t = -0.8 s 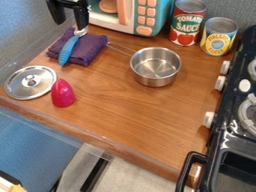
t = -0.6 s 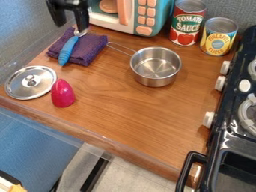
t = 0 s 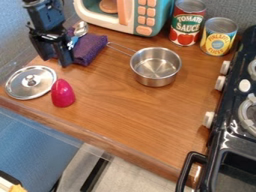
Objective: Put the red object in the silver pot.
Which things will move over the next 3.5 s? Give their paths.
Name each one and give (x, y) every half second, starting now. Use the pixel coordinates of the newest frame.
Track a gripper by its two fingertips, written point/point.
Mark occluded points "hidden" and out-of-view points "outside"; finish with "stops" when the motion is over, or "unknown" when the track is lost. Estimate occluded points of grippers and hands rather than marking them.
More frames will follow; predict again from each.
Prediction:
red plastic half egg: (63, 94) (63, 94) (64, 94) (65, 95) (63, 93) (106, 62) (137, 50) (149, 63)
robot gripper: (48, 59)/(67, 66) (44, 73)/(65, 83) (52, 84)/(72, 97) (52, 88)/(69, 98) (50, 87)/(66, 97) (93, 56)/(110, 65) (124, 43)/(142, 52) (139, 57)/(156, 66)

